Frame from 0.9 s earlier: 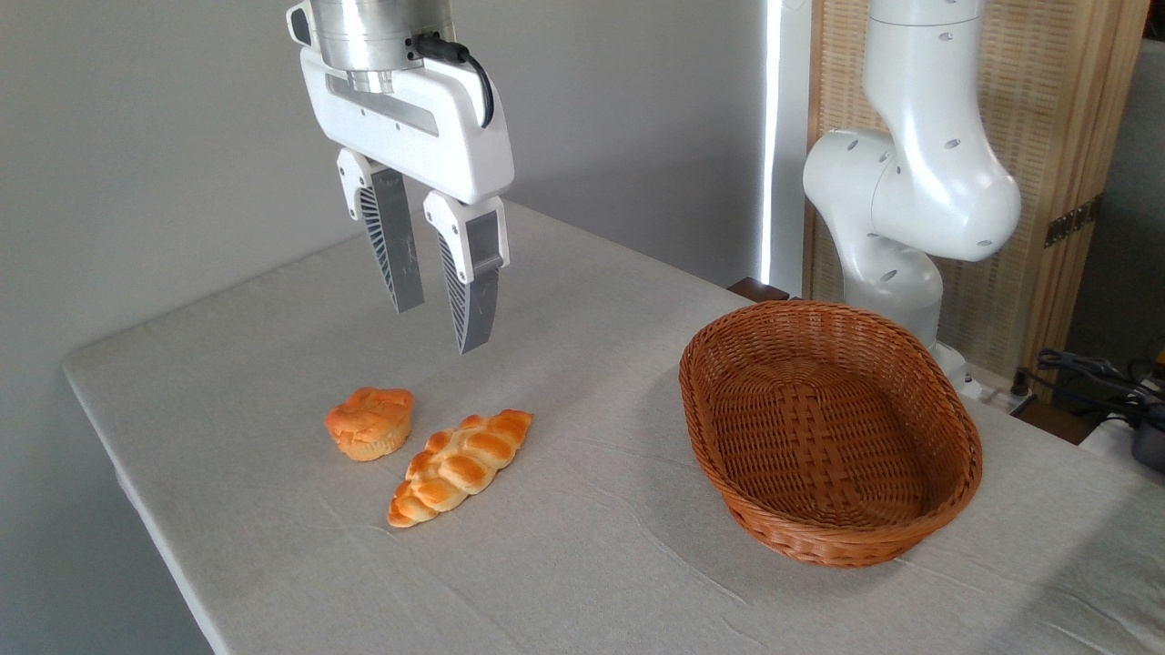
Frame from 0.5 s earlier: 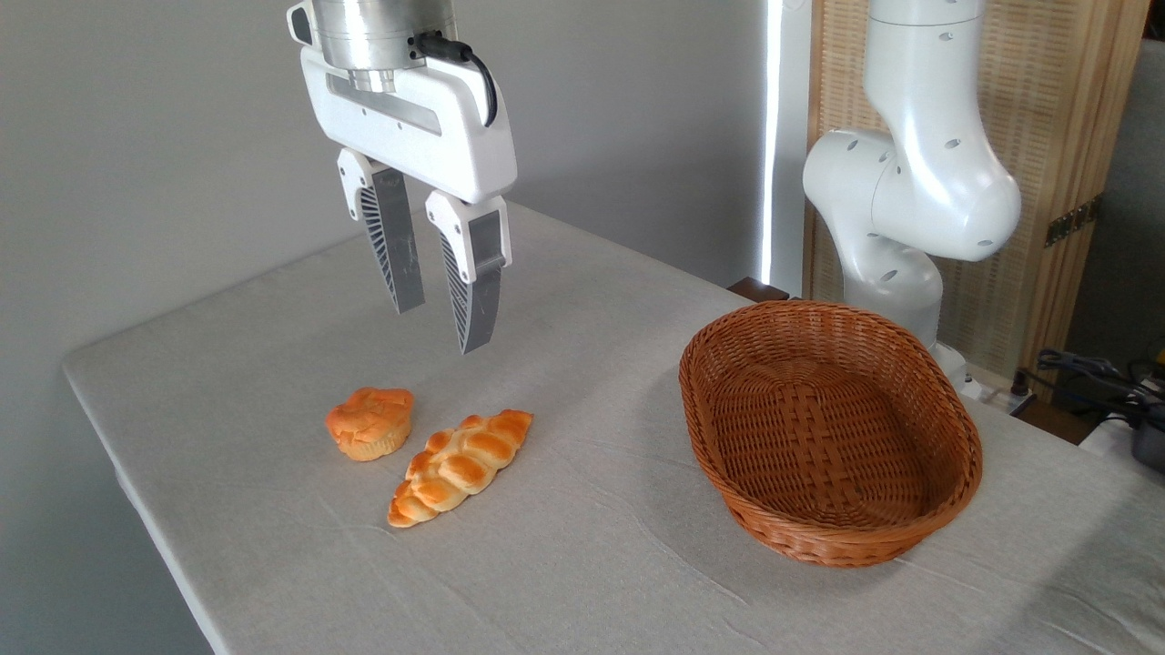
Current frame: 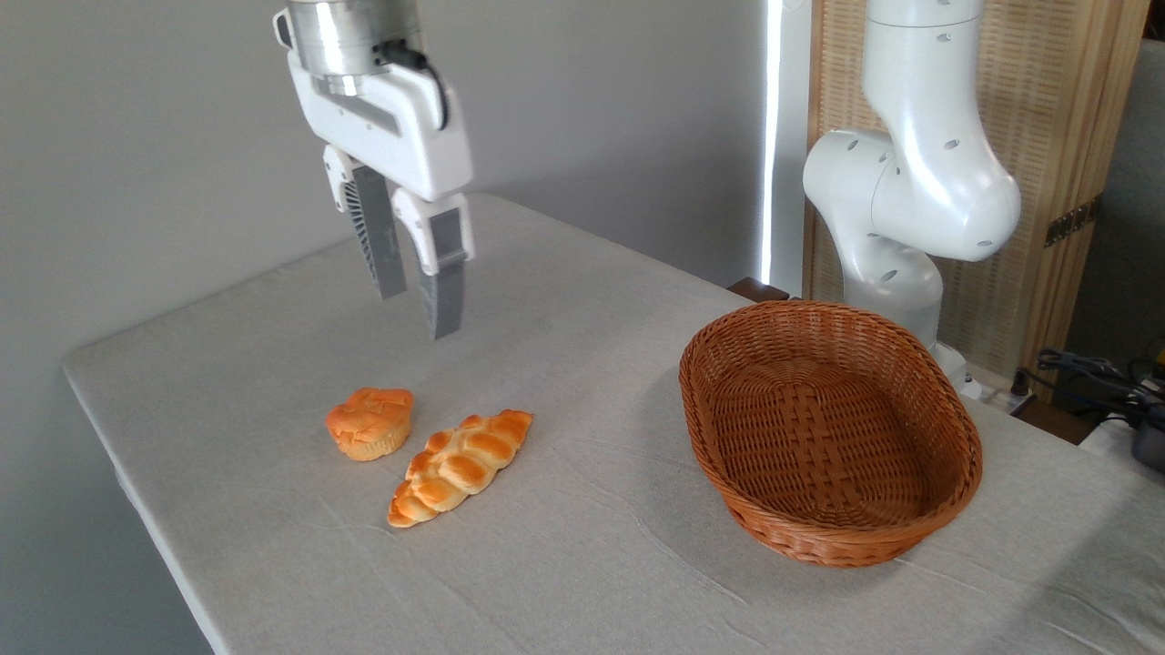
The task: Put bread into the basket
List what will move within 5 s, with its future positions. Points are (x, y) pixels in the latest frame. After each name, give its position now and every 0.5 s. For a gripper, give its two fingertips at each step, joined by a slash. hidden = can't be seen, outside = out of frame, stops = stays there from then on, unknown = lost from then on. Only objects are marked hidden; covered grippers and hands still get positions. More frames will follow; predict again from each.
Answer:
round orange bread bun: (370, 422) (370, 422) (370, 422) (370, 422) (370, 422) (369, 411) (368, 392) (430, 374) (585, 357) (741, 340) (781, 344)
robot gripper: (393, 295)/(448, 335) (383, 333)/(423, 373) (372, 372)/(398, 412) (364, 394)/(382, 434) (364, 402)/(381, 442) (366, 395)/(380, 427) (367, 380)/(376, 398) (430, 366)/(435, 375) (585, 352)/(591, 363) (741, 338)/(746, 351) (779, 342)/(783, 357)

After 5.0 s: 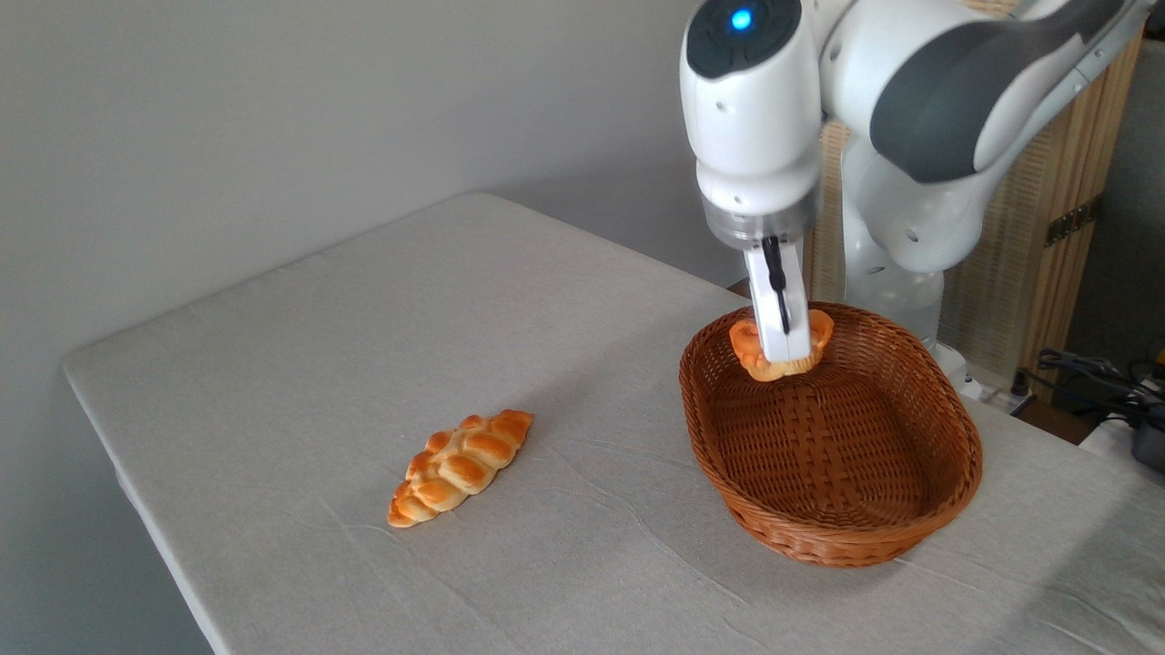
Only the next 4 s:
round orange bread bun: (781, 344) (797, 386) stops
robot gripper: (779, 342)/(783, 357) (770, 351)/(779, 395) (739, 309)/(745, 349) (596, 258)/(626, 306) (475, 224)/(525, 277) (436, 260)/(494, 307) (432, 285)/(497, 328) (430, 301)/(493, 340) (430, 306)/(495, 344)

